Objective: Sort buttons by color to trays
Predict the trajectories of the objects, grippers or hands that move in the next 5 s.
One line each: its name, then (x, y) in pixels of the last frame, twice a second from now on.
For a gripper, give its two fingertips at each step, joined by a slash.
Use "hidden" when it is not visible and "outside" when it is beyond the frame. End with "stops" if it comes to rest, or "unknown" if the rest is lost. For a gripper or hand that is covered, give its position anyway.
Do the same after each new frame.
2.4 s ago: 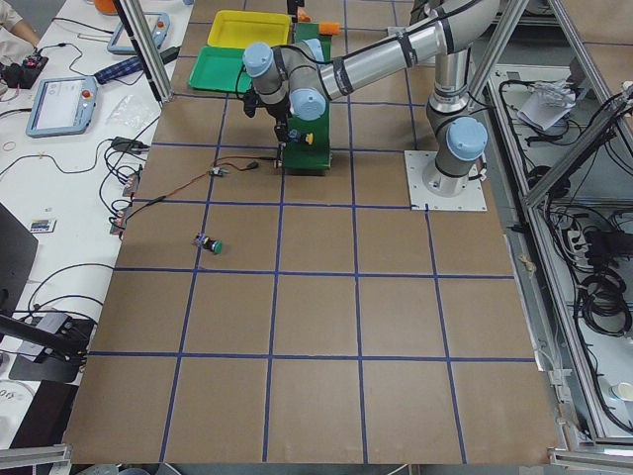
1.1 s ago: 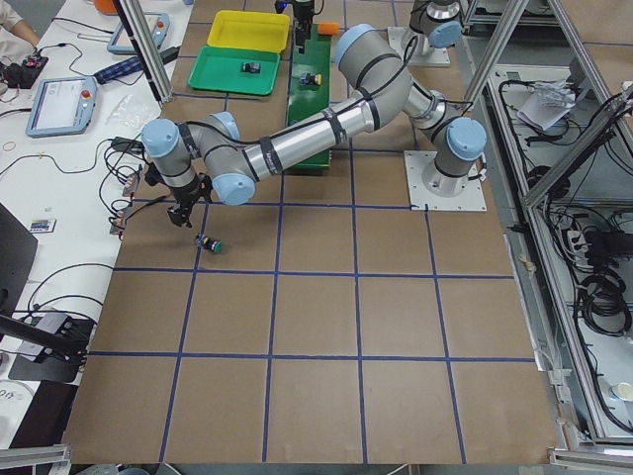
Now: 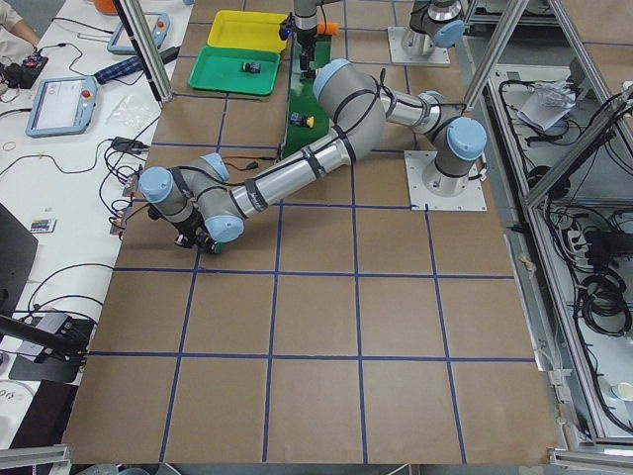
green push button: (209, 243) (235, 200) (262, 157) (284, 128) (294, 133) (303, 137) (306, 134) (309, 131) (309, 127) (309, 123) (310, 120)
yellow push button: (302, 121) (302, 117) (302, 113) (303, 111) hidden hidden hidden (304, 97) (304, 94) (304, 90) (305, 87)
yellow push button: (311, 73) (304, 60) (297, 47) (289, 34) (277, 24) (266, 13) hidden hidden hidden hidden (262, 27)
orange cylinder: (328, 29) (328, 28) (328, 27) (327, 25) (326, 23) (326, 21) hidden hidden hidden hidden (314, 16)
robot's left gripper: (198, 246)/(208, 229) (218, 200)/(222, 191) (255, 135)/(260, 127) (283, 130)/(290, 123) (283, 129)/(291, 124) (293, 133)/(302, 128) (284, 130)/(305, 116) (277, 93)/(293, 74) (281, 79)/(287, 60) stops
robot's right gripper: (307, 76)/(312, 62) (311, 77)/(313, 69) (306, 65)/(308, 59) (281, 31)/(285, 25) (267, 14)/(269, 7) (264, 14)/(266, 8) (262, 17)/(267, 5) (267, 3)/outside outside outside outside

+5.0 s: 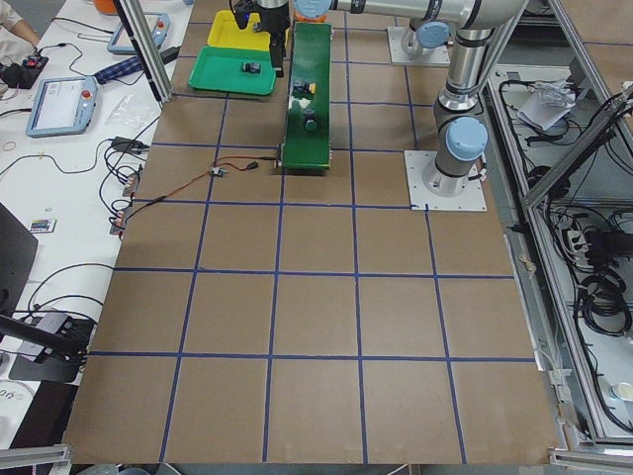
green push button: (310, 120) (310, 116) (310, 112) (310, 109) (311, 105) (311, 102) (311, 99) (311, 96) (311, 92) (311, 89) (311, 86)
yellow push button: (305, 87) (305, 84) (305, 81) (305, 78) (305, 75) (305, 72) (300, 66) (283, 53) (266, 39) (260, 35) (260, 37)
robot's right gripper: outside (305, 15)/(310, 0) (302, 35)/(307, 22) (301, 51)/(306, 37) (301, 64)/(306, 50) (303, 73)/(307, 58) (308, 73)/(311, 64) (299, 56)/(302, 50) (273, 23)/(276, 17) (264, 19)/(266, 13) (262, 27)/(265, 21)

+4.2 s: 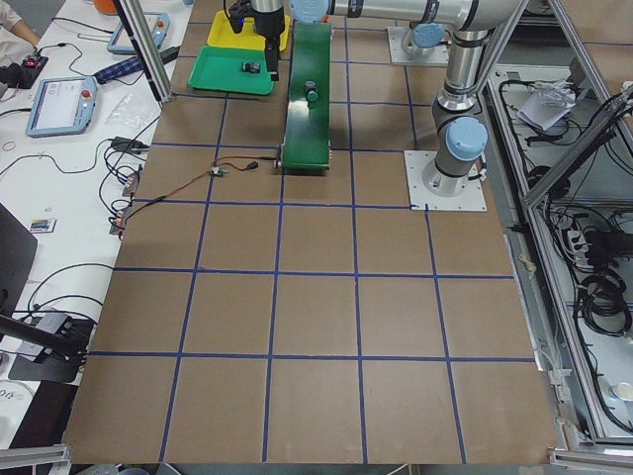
green push button: (311, 91) (311, 88) (311, 85) (312, 82) (312, 80) (312, 77) (312, 74) (313, 71) (313, 68) (313, 66) (313, 63)
robot's right gripper: (267, 18)/(269, 12) (263, 22)/(266, 16) (261, 27)/(265, 19) (260, 7)/outside outside outside (312, 7)/(333, 2) (308, 30)/(329, 25) (301, 48)/(323, 44) (302, 54)/(323, 50) (303, 59)/(324, 54)

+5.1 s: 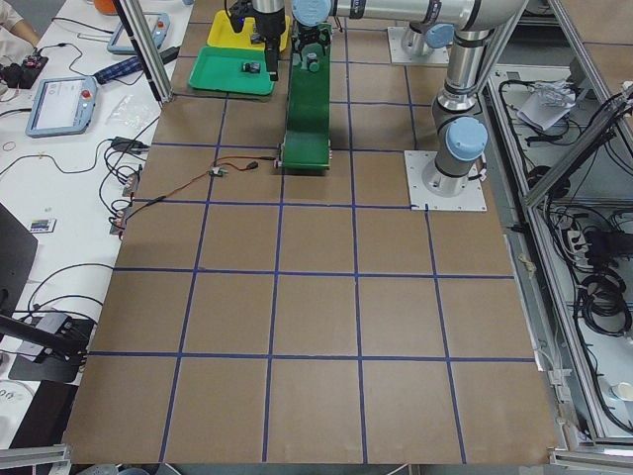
green push button: (313, 62) (314, 59) (307, 53) (288, 41) (277, 45) (269, 54) (263, 58) (260, 59) stops
robot's right gripper: (304, 60)/(324, 55) (307, 63)/(326, 58) (309, 57)/(318, 54) (289, 39)/(297, 35) (270, 46)/(275, 39) (264, 55)/(266, 48) (259, 54)/(260, 44) (261, 47)/(263, 31) (278, 15)/(281, 1) outside outside

